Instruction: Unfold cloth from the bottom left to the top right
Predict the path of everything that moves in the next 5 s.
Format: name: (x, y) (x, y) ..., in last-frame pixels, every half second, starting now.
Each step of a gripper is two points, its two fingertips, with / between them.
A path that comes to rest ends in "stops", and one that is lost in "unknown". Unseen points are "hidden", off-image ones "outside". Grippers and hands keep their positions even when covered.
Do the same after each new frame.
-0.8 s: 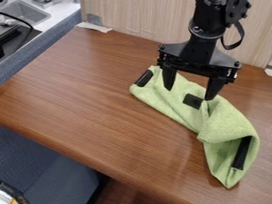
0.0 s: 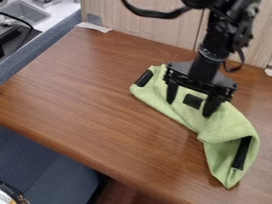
green cloth with black tape: (201, 119) (204, 119) (206, 120) (206, 120) (206, 119) (210, 115) (214, 111) (219, 111) (224, 111) stops
black robot gripper: (170, 103)/(206, 117) (178, 106)/(213, 120) (184, 111)/(217, 123) (191, 116)/(204, 121) (189, 112)/(197, 114) (217, 95)/(225, 98) (245, 78)/(253, 81) (254, 85)/(262, 88) (263, 93)/(270, 95) (254, 88)/(270, 94) (246, 83)/(270, 93)

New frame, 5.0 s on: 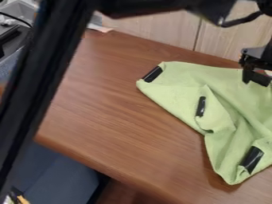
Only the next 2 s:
black robot gripper: (246, 83)/(270, 93) (227, 82)/(257, 91) (208, 80)/(243, 88) (201, 79)/(237, 87) (201, 79)/(237, 87)

